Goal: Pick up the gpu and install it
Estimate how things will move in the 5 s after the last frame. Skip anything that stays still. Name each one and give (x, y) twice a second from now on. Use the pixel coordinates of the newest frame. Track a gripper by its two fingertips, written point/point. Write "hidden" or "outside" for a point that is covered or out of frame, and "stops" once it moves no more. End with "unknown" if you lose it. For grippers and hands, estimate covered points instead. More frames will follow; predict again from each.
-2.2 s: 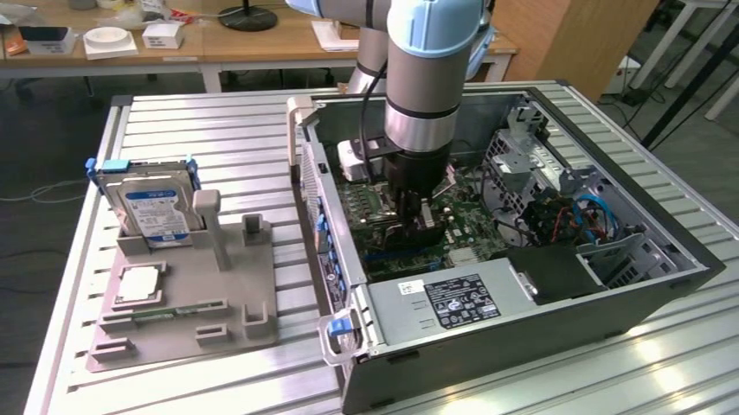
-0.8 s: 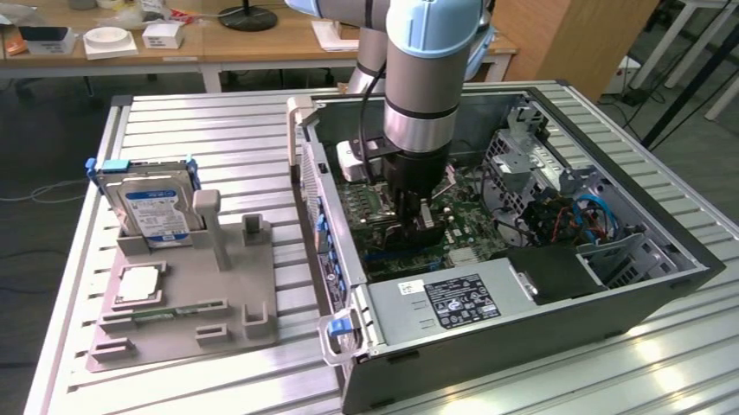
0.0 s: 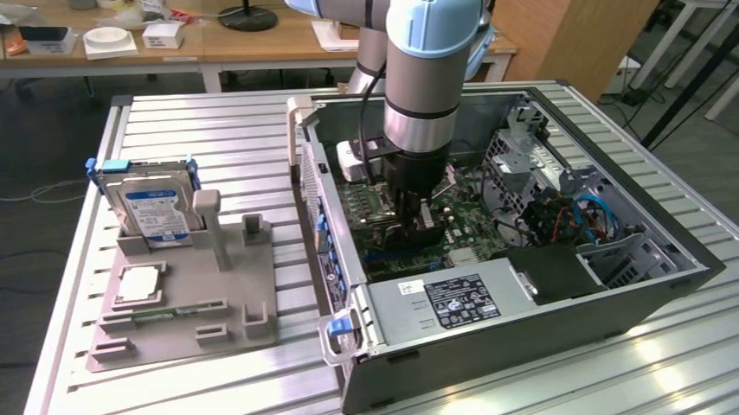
gripper: (402, 233)/(406, 242) (402, 233)/(406, 242) (401, 231)/(406, 243) (399, 226)/(409, 248) (398, 220)/(411, 249) (401, 212)/(414, 240) (403, 204)/(417, 232) (405, 195)/(419, 223) (405, 193)/(420, 222) (406, 196)/(418, 220) (408, 202)/(415, 216)

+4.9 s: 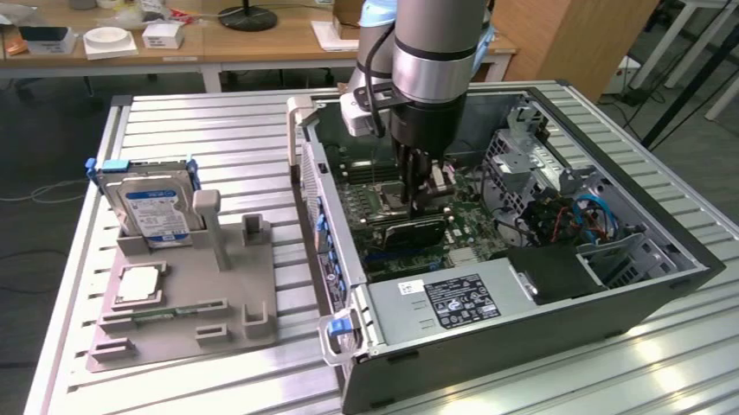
gripper: (408, 200)/(416, 217) (410, 205)/(414, 212) (412, 209)/(412, 209) (409, 209)/(410, 209) (410, 209)/(410, 210) (415, 208)/(415, 209) stops

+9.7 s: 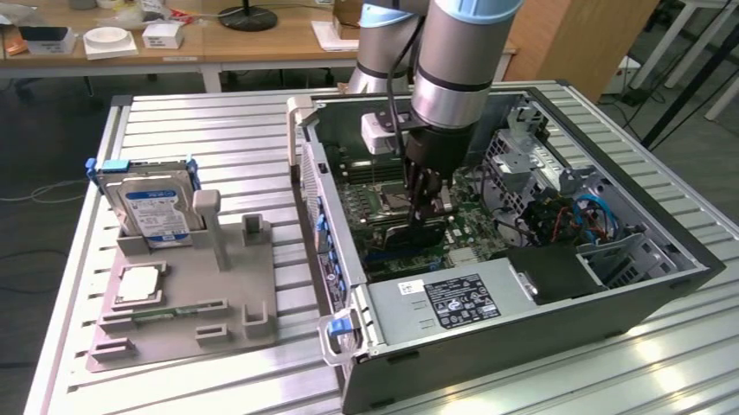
gripper: (415, 224)/(415, 224) (415, 225)/(415, 225) (415, 224)/(415, 224) (415, 223)/(415, 223) (411, 223)/(411, 224) (406, 224)/(406, 225) (405, 228)/(405, 228) (406, 224)/(406, 224) (404, 222)/(404, 222) (398, 220)/(398, 220) (395, 219)/(395, 219)

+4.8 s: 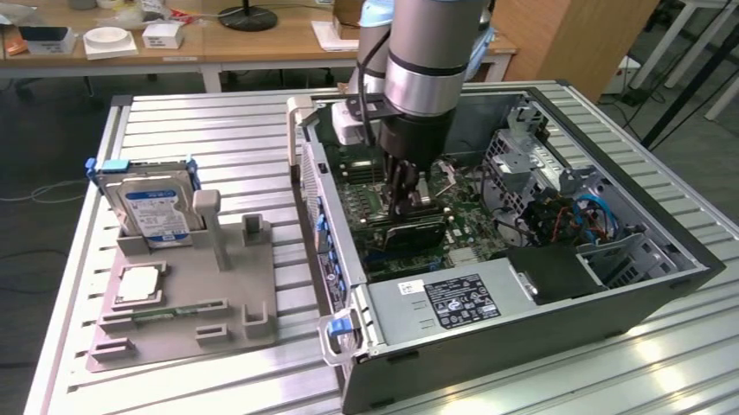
gripper: (396, 219)/(396, 219) (390, 219)/(390, 220) (383, 221)/(384, 221) (381, 220)/(381, 220) (378, 217)/(378, 217) (377, 213)/(377, 214) (377, 213)/(377, 214) (377, 213)/(377, 213) (374, 210)/(374, 211) (365, 211)/(365, 211) (359, 212)/(359, 213)

